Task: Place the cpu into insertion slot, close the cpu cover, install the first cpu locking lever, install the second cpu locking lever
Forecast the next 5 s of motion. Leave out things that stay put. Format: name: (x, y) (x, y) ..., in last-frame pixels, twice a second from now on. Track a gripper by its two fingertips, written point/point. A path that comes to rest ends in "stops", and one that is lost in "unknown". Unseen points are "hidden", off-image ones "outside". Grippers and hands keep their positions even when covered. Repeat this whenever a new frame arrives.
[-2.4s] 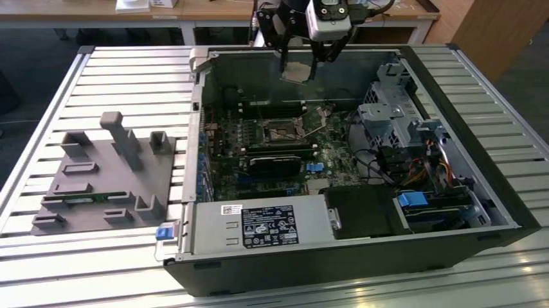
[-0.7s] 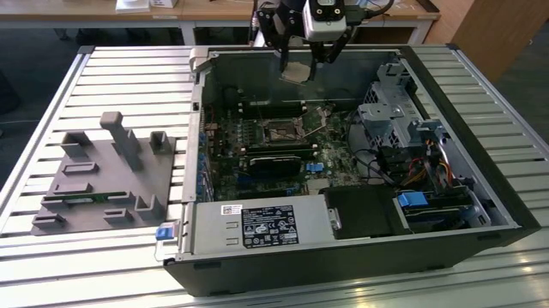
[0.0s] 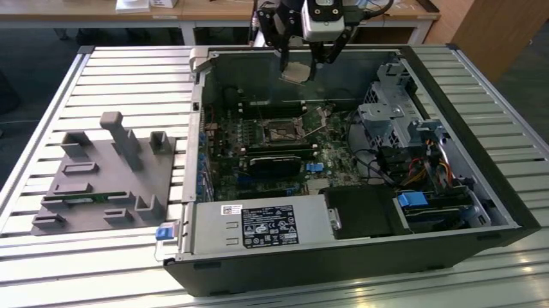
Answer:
gripper: (311, 98)/(286, 91) (311, 98)/(286, 91) (311, 98)/(287, 91) (311, 98)/(287, 91) (311, 99)/(287, 91) (311, 99)/(288, 91) (311, 101)/(288, 91) (311, 103)/(289, 93) (311, 107)/(290, 95) stops

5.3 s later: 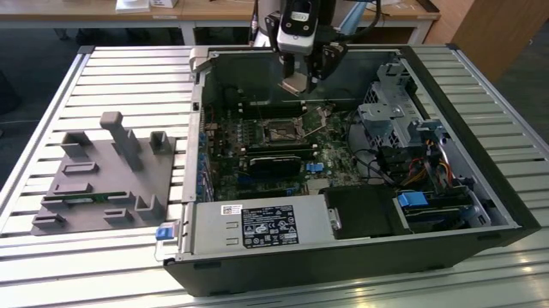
silver square CPU: (297, 84) (297, 84) (297, 84) (297, 85) (296, 86) (296, 87) (296, 89) (295, 91) stops
gripper: (311, 110)/(291, 98) (311, 110)/(291, 98) (310, 110)/(291, 98) (310, 111)/(291, 99) (310, 111)/(291, 99) (310, 113)/(292, 100) (310, 116)/(293, 102) (309, 118)/(295, 103) stops

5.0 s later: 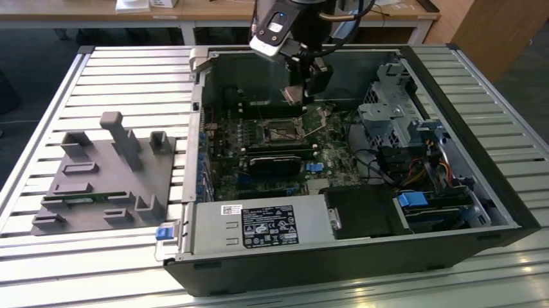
gripper: (308, 123)/(297, 106) (308, 123)/(297, 106) (308, 124)/(298, 107) (307, 126)/(299, 108) (306, 127)/(300, 109) (306, 128)/(300, 111) (306, 129)/(299, 111) (306, 129)/(299, 112) stops

